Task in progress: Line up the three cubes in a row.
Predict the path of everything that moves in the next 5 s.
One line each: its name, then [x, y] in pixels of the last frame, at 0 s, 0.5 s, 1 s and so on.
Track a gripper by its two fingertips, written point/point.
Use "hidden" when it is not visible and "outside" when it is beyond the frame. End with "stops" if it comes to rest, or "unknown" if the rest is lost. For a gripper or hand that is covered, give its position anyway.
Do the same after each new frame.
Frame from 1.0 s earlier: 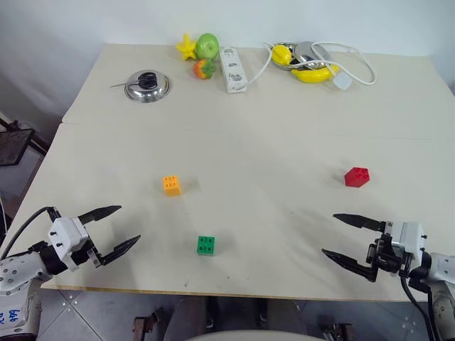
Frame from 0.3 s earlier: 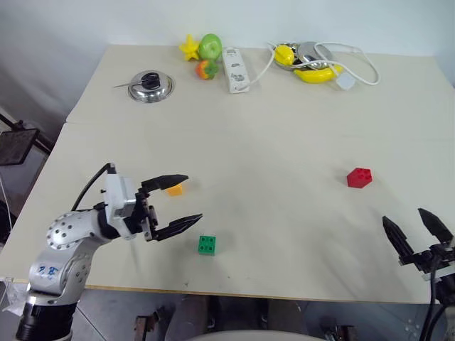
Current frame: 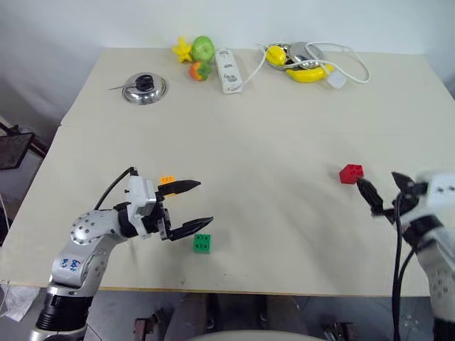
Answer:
red toy brick: [351, 174] [358, 177] [311, 167] [292, 184] [292, 186] [294, 187] [294, 187] [295, 187] stops
green toy brick: [202, 243] [205, 244] [201, 244] [202, 245] [201, 245] [202, 245] [202, 245] [204, 246] [217, 236] [237, 210] [258, 184]
left gripper: [201, 183]/[213, 218] [205, 181]/[218, 217] [198, 178]/[212, 212] [188, 181]/[202, 214] [182, 180]/[196, 214] [113, 216]/[134, 243] [139, 230]/[150, 264] [201, 231]/[201, 263] [214, 225]/[215, 245] [234, 197]/[235, 220] [253, 169]/[255, 194]
right gripper: [392, 172]/[357, 178] [364, 169]/[345, 170] [303, 158]/[296, 172] [282, 178]/[282, 193] [282, 170]/[286, 196] [294, 190]/[300, 230] [307, 206]/[312, 249] [325, 215]/[328, 259] [334, 217]/[332, 259] [345, 207]/[335, 244] [357, 197]/[337, 229]

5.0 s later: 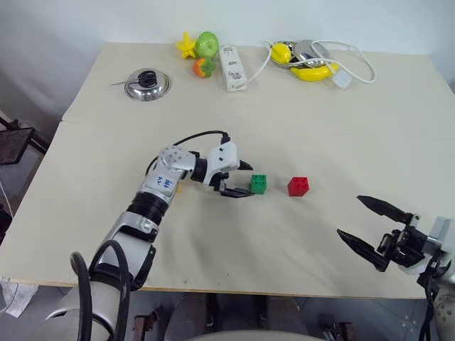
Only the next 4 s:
orange toy brick: [172, 183] [166, 185] [172, 184] [171, 184] [181, 183] [194, 171] [208, 185] [221, 183] [218, 181]
left gripper: [253, 169]/[255, 194] [179, 163]/[189, 198] [92, 213]/[124, 229] [163, 190]/[191, 192] [173, 185]/[192, 186] [190, 167]/[202, 180] [206, 178]/[211, 195] [219, 176]/[224, 193] [219, 164]/[218, 190]
right gripper: [357, 197]/[337, 229] [321, 186]/[312, 222] [301, 185]/[295, 224] [307, 187]/[302, 226] [308, 190]/[301, 228] [339, 203]/[329, 240] [349, 208]/[333, 243] [343, 208]/[328, 243] [337, 209]/[322, 244]

